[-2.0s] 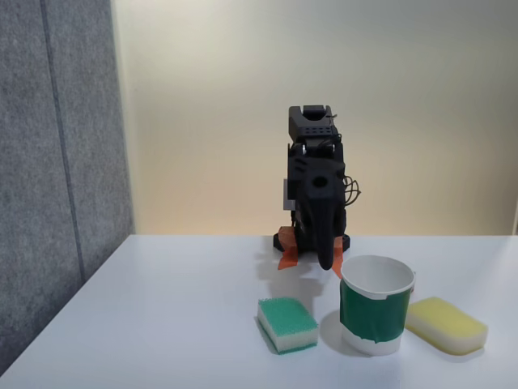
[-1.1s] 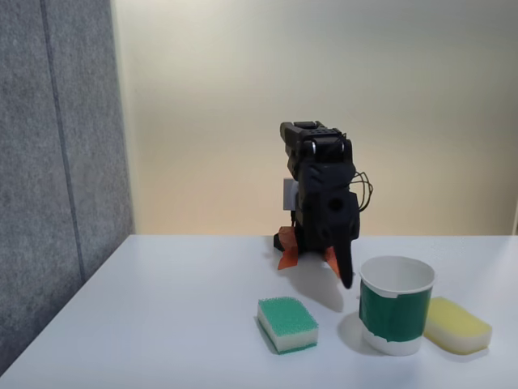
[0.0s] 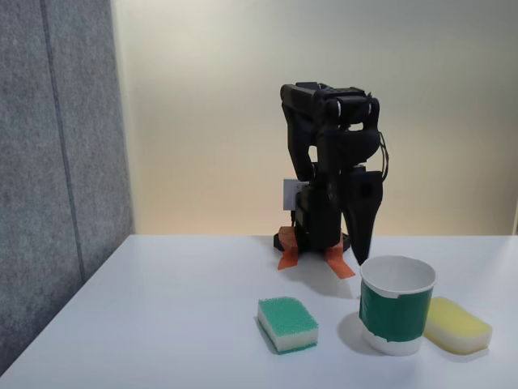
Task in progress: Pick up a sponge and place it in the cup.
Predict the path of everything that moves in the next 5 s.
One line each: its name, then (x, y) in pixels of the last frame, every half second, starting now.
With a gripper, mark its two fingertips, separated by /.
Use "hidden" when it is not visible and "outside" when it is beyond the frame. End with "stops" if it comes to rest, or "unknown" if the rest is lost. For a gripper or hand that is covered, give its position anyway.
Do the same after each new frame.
black robot gripper: (359, 263)/(363, 265) (387, 250)/(391, 253) (377, 250)/(409, 259) (370, 240)/(417, 260) (364, 230)/(425, 261) (359, 229)/(426, 262) (356, 249)/(426, 276) (345, 258)/(410, 290) (346, 264)/(412, 297) (353, 272)/(416, 303) (372, 278)/(426, 299)

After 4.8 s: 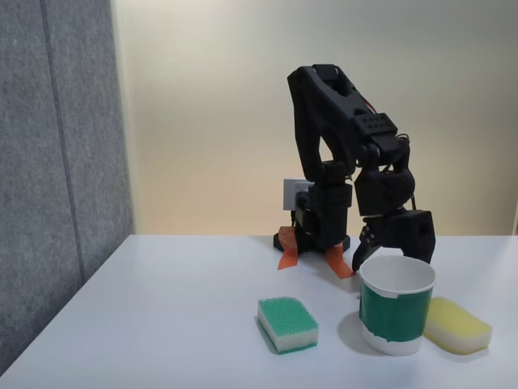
red and white sponge: hidden hidden (411, 290) (404, 277) (402, 240) (407, 213) (408, 212) (405, 215) (397, 221) (396, 262) (398, 292)
black robot gripper: (355, 273)/(418, 303) (398, 286)/(438, 293) (415, 296)/(436, 299) (416, 283)/(426, 286) (416, 242)/(425, 246) (422, 213)/(432, 218) (425, 212)/(437, 217) (421, 215)/(434, 222) (414, 221)/(427, 228) (401, 226)/(429, 233) (399, 221)/(432, 227)

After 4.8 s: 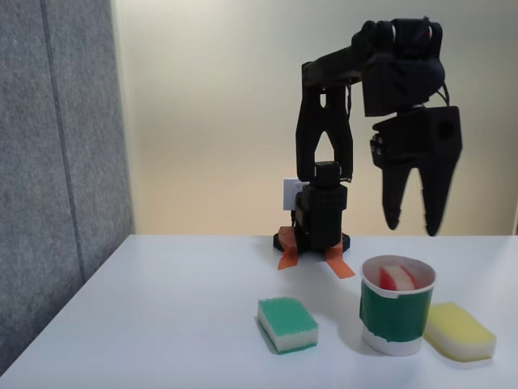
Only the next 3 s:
black robot gripper: (393, 229)/(431, 235) (409, 211)/(433, 215) (426, 193)/(435, 195) (405, 196)/(410, 197) (355, 206)/(359, 208) (341, 231)/(345, 233) (331, 256)/(335, 258)

